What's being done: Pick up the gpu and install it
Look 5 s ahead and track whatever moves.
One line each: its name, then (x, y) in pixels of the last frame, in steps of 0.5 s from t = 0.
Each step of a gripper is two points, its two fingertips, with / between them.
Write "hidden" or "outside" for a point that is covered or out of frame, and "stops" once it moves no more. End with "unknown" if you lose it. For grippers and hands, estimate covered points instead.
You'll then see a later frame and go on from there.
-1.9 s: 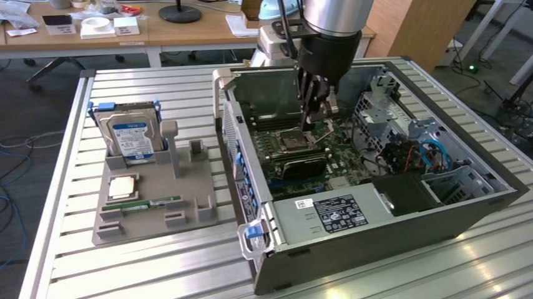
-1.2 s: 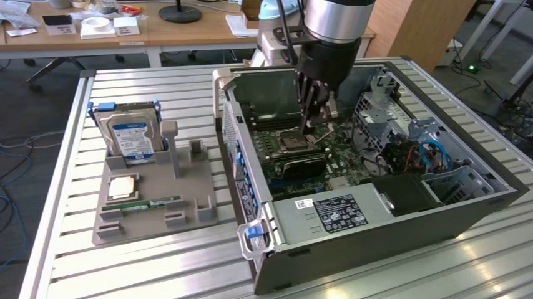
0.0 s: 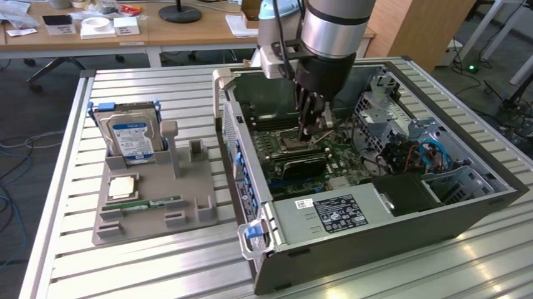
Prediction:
gripper: (301, 139)/(301, 139) (300, 140)/(300, 141) (299, 142)/(299, 143) (299, 143)/(299, 143) (298, 144)/(298, 144) (298, 146)/(298, 146) (298, 147)/(298, 147) (297, 150)/(297, 150) stops

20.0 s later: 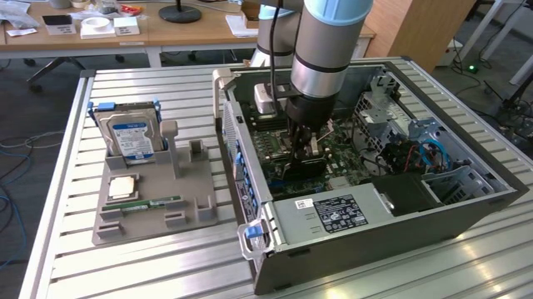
gripper: (292, 160)/(293, 161) (293, 161)/(293, 161) (293, 161)/(293, 161) (292, 161)/(293, 161) (292, 161)/(293, 161) (292, 161)/(293, 161) (293, 160)/(293, 161) (293, 157)/(294, 158) (295, 154)/(295, 154) (297, 147)/(297, 147) (299, 139)/(299, 139)

